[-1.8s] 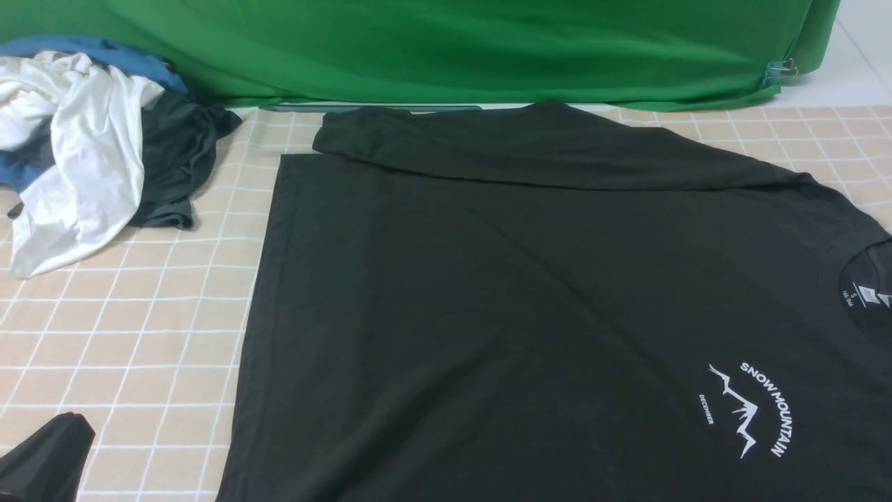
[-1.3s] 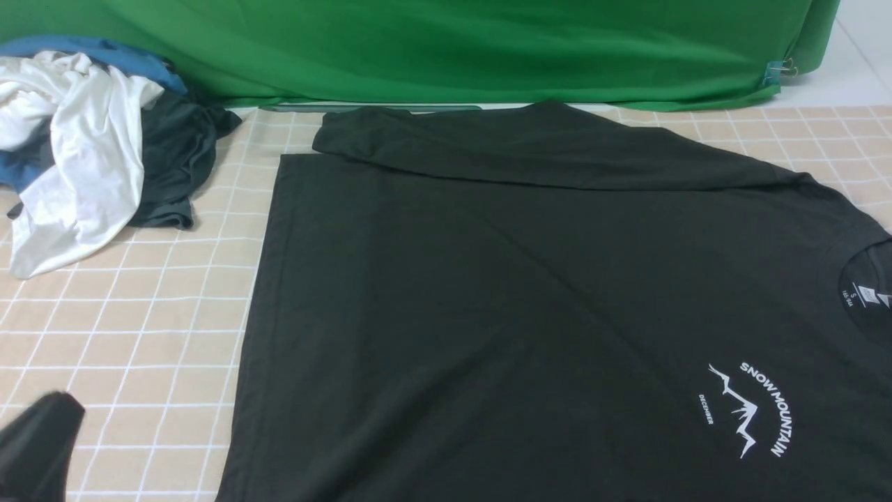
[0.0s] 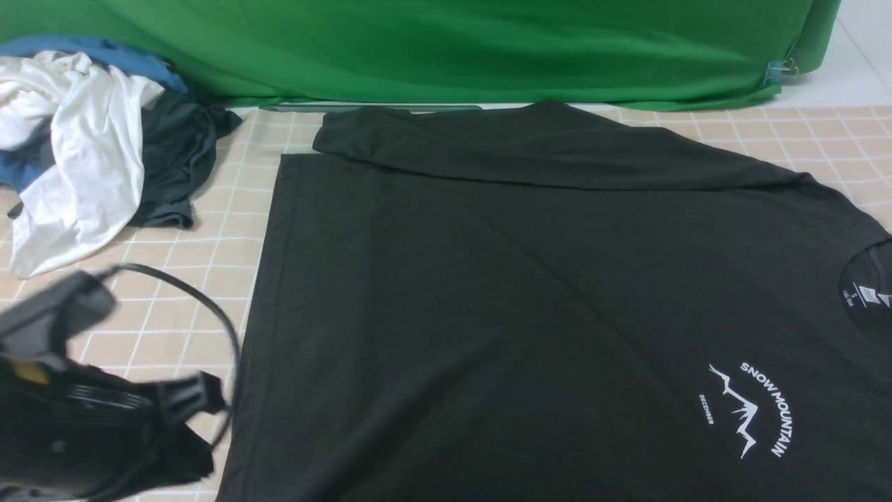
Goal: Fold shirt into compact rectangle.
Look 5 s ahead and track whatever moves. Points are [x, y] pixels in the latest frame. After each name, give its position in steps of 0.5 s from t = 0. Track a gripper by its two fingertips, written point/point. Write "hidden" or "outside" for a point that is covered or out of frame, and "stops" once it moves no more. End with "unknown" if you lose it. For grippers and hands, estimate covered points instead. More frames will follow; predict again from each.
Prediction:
robot's left gripper: [197, 460]/[198, 460] outside outside outside [296, 390]/[300, 390] [279, 281]/[283, 280] [276, 247]/[280, 247] [284, 249]/[297, 249] [266, 282]/[282, 282] outside outside
robot's right gripper: outside outside outside outside outside outside outside outside outside [837, 446]/[889, 442] [799, 444]/[869, 451]

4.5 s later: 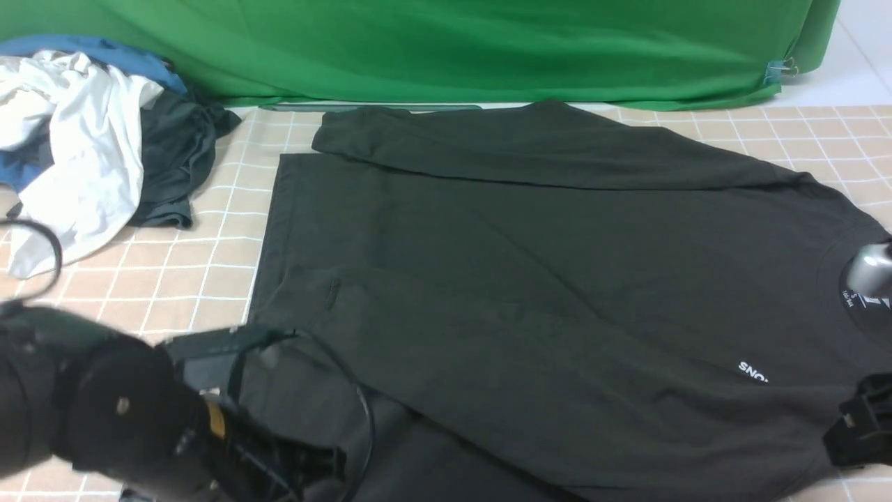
dark long-sleeved shirt: [555, 321] [555, 321] [555, 321] [555, 321] [555, 321] [554, 321] [555, 323] [562, 330] [570, 336] stops
robot's left gripper: outside outside outside outside outside outside outside outside outside [281, 430]/[283, 430] [296, 134]/[297, 134]
robot's right gripper: [837, 446]/[889, 442] [799, 444]/[869, 451] [780, 461]/[845, 474] [813, 465]/[817, 465] outside [735, 473]/[804, 481] [762, 477]/[769, 476] [817, 494]/[824, 493] outside outside [891, 450]/outside

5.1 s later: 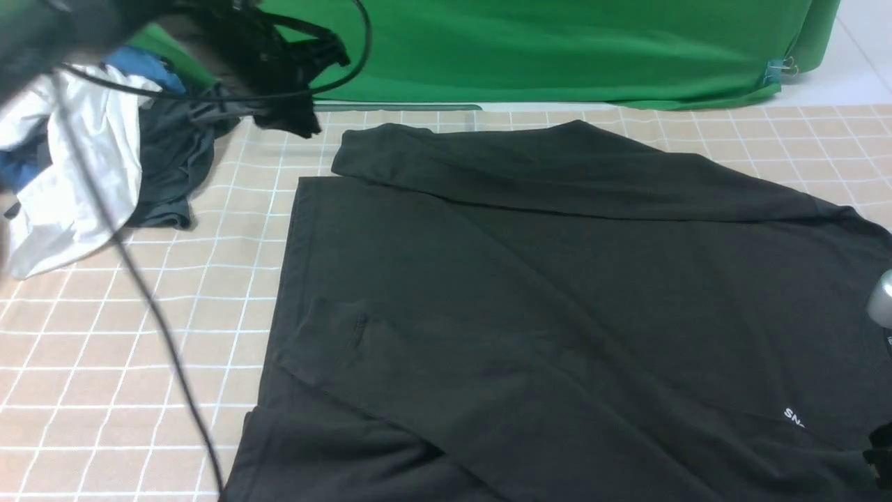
dark long-sleeved shirt: [571, 337] [571, 337] [571, 337] [571, 336] [571, 340] [568, 347] [566, 354] [564, 354] stops
robot's left gripper: [312, 128]/[317, 126] [323, 149]/[356, 139] [353, 161]/[356, 160] [336, 49]/[339, 48] [322, 106]/[325, 106] [256, 264]/[260, 264] [258, 355]/[263, 354] [224, 273]/[272, 256] [258, 136]/[290, 123] [286, 182]/[324, 173] [313, 180]/[316, 180]
robot's right gripper: [889, 444]/outside [888, 442]/outside [888, 442]/outside outside outside [878, 425]/[885, 423] [871, 412]/[880, 410] [881, 389]/[891, 387] outside outside outside

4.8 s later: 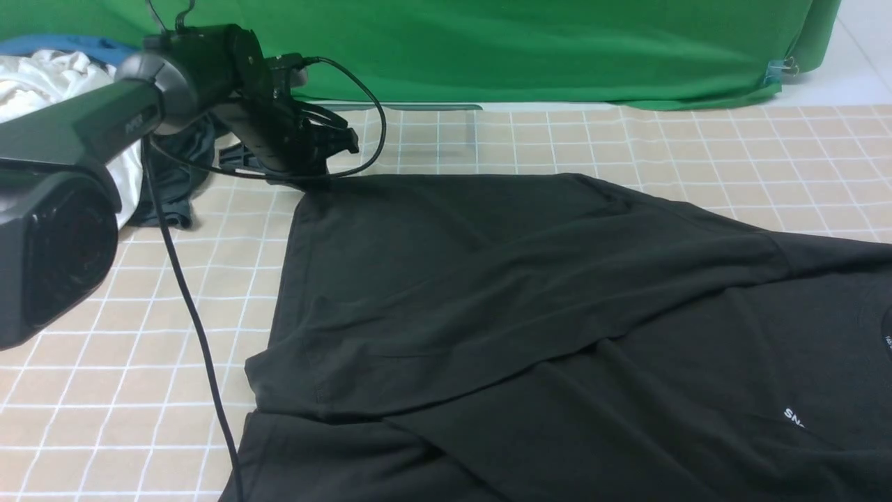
dark long-sleeved shirt: [564, 354] [549, 347] [541, 343] [541, 344] [541, 344] [541, 344] [541, 344] [545, 346] [557, 352] stops
robot's left gripper: [315, 185]/[327, 184] [300, 136]/[303, 135] [301, 111]/[309, 111] [239, 83]/[250, 82] [216, 369]/[218, 368] [210, 496]/[212, 496] [213, 486]/[215, 485] [213, 485]/[215, 485] [209, 490]/[211, 489] outside outside
robot's right gripper: outside outside outside outside [880, 398]/[891, 397] [842, 494]/outside outside outside outside outside outside

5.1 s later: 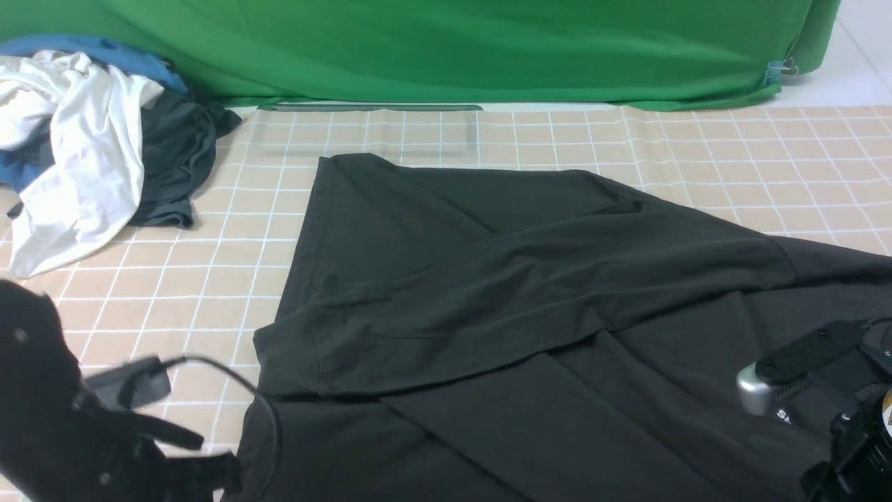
dark long-sleeved shirt: [560, 354] [560, 354] [560, 354] [560, 354] [558, 354] [553, 355] [549, 356] [564, 320] [561, 286] [556, 268] [555, 265]
robot's left gripper: outside outside outside outside outside outside outside [202, 292]/[206, 291] [270, 189]/[273, 188] [246, 182]/[249, 180] [251, 184]/[254, 182]
robot's right gripper: outside outside/[845, 491] outside/[846, 492] outside/[843, 494] outside outside outside [816, 386]/[822, 384] [744, 232]/[749, 230] [662, 184]/[698, 170] [569, 237]/[596, 212]

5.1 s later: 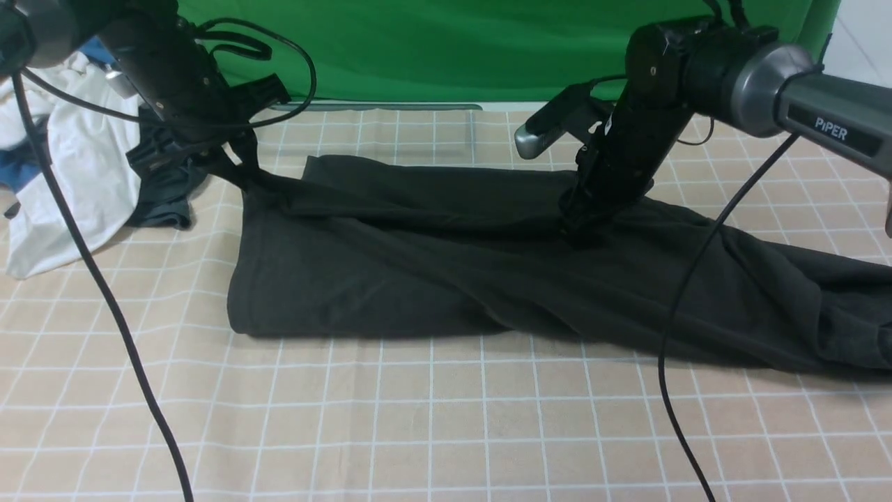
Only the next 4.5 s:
dark long-sleeved shirt: [555, 265] [549, 255] [548, 251] [551, 250] [551, 250] [551, 250] [551, 247] [551, 247] [551, 248] [562, 247]
robot's left gripper: [251, 184]/[254, 182] [257, 173]/[260, 172] [271, 149]/[273, 147] [269, 146]/[283, 136] [324, 139]/[327, 138] [352, 213]/[353, 213] [333, 144]/[334, 144] [387, 226]/[389, 226] [382, 263]/[384, 263] [380, 270]/[382, 270]
robot's right gripper: [570, 238]/[597, 213] [586, 200]/[589, 198] [593, 142]/[596, 140] [570, 139]/[587, 128] [650, 90]/[654, 88] [635, 110]/[639, 109] [659, 109]/[663, 108] [808, 234]/[851, 226] [779, 259]/[809, 255] [836, 218]/[842, 217]

